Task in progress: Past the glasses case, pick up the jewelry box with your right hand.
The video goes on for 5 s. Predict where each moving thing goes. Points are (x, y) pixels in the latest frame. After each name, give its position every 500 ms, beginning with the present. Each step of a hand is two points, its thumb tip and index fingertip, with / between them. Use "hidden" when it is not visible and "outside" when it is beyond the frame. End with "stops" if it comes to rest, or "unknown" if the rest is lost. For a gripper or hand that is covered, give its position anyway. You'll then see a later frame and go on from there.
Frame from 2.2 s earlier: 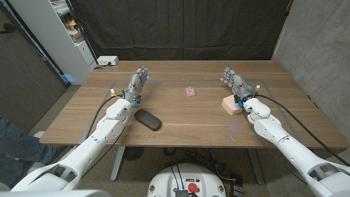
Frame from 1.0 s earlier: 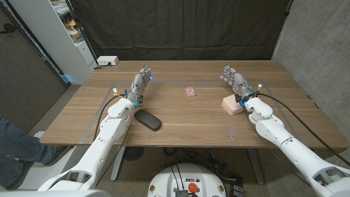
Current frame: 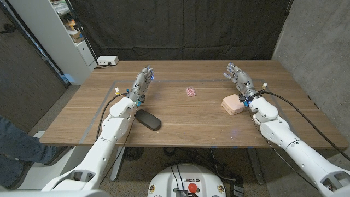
right robot hand: (224, 74)/(230, 63) (226, 73)/(231, 62) (229, 72)/(235, 62) (231, 72)/(236, 61) (234, 71)/(238, 61) (236, 71)/(239, 60) (238, 70)/(240, 60) (239, 69)/(241, 59) stops

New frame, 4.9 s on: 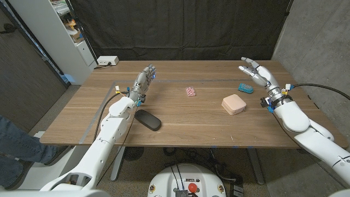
right robot hand: (240, 67)/(242, 58) (238, 68)/(242, 59) (239, 69)/(242, 59) (239, 70)/(243, 59) (238, 72)/(242, 60) (236, 75)/(240, 61) (234, 78)/(238, 62) (232, 80)/(237, 63) (230, 83)/(235, 65) (229, 85)/(233, 66) (228, 87)/(230, 68)

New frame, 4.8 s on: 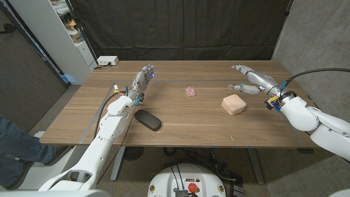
right robot hand: (228, 86)/(231, 67) (227, 89)/(229, 69) (226, 91)/(226, 71) (225, 93)/(224, 72) (226, 95)/(223, 73) (227, 97)/(223, 75) (227, 99)/(222, 77) (228, 102)/(222, 79) (228, 104)/(222, 81) (229, 106)/(223, 83) (229, 107)/(223, 85)

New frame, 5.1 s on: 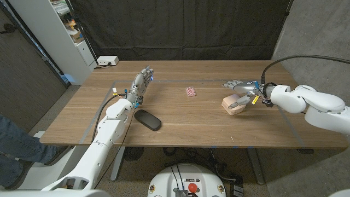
right robot hand: (229, 108)/(223, 85) (229, 109)/(222, 86) (229, 109)/(222, 88) (229, 111)/(221, 89) (229, 112)/(221, 91) (229, 113)/(222, 92) (229, 113)/(223, 93) (228, 114)/(222, 95) (228, 114)/(221, 96) stops

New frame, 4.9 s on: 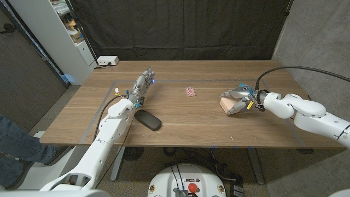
pink square jewelry box: (232, 105) (233, 104) (233, 102) (234, 99) (237, 97) (239, 94) (239, 90) (240, 87) (240, 83) (240, 78) (240, 74)
right robot hand: (227, 113)/(220, 97) (228, 112)/(220, 96) (228, 110)/(221, 94) (229, 106)/(222, 91) (230, 101)/(224, 90) (230, 96)/(225, 89) (230, 93)/(226, 85) (230, 90)/(226, 82) (231, 86)/(227, 78) (231, 82)/(227, 74) (231, 78)/(226, 70)

